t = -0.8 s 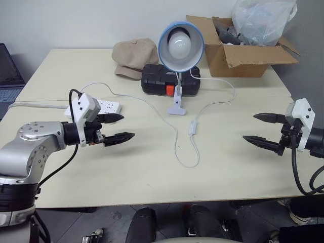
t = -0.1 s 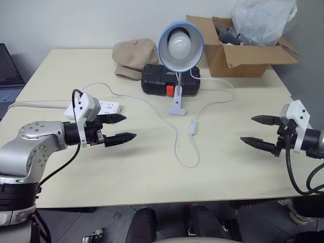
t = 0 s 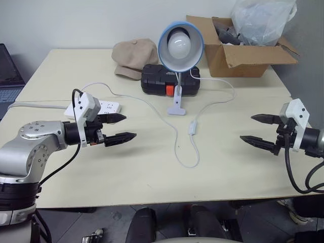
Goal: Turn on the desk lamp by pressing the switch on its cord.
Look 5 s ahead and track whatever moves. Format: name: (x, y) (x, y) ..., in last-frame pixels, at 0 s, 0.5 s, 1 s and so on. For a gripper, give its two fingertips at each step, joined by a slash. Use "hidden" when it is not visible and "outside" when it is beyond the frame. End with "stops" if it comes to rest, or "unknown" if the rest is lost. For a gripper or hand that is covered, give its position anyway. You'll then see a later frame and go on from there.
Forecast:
white inline cord switch: (193, 128) (196, 128) (197, 129) (197, 128) (196, 128) (193, 128) (191, 127) (194, 126) (192, 115) (187, 106) (184, 106)
left gripper: (127, 117)/(137, 135) (127, 118)/(137, 136) (131, 120)/(140, 139) (141, 125)/(147, 145) (151, 130)/(155, 151) (152, 132)/(155, 153) (151, 133)/(155, 154) (152, 130)/(156, 151) (160, 122)/(165, 138) (170, 115)/(176, 123) (175, 113)/(180, 117)
right gripper: (251, 117)/(239, 137) (249, 116)/(237, 135) (240, 117)/(229, 133) (220, 122)/(211, 128) (200, 127)/(192, 124) (198, 122)/(187, 119) (192, 121)/(187, 119) (193, 119)/(192, 118) (193, 110)/(192, 108) (189, 101)/(188, 99) (187, 100)/(185, 98)

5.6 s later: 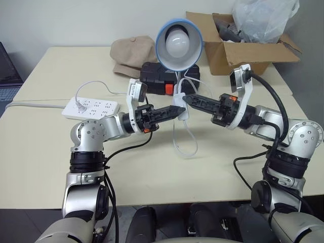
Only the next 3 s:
white inline cord switch: (181, 106) (182, 107) (181, 105) (189, 106) (190, 121) stops
left gripper: (181, 111)/(186, 109) (184, 111)/(187, 110) (179, 120)/(183, 118) (170, 130)/(173, 149) (161, 128)/(166, 151) (159, 127)/(165, 150) (135, 112)/(145, 132)
right gripper: (184, 100)/(182, 98) (184, 100)/(183, 98) (184, 99)/(182, 97) (192, 100)/(190, 98) (191, 116)/(190, 114) (191, 120)/(189, 118) (223, 112)/(209, 117)

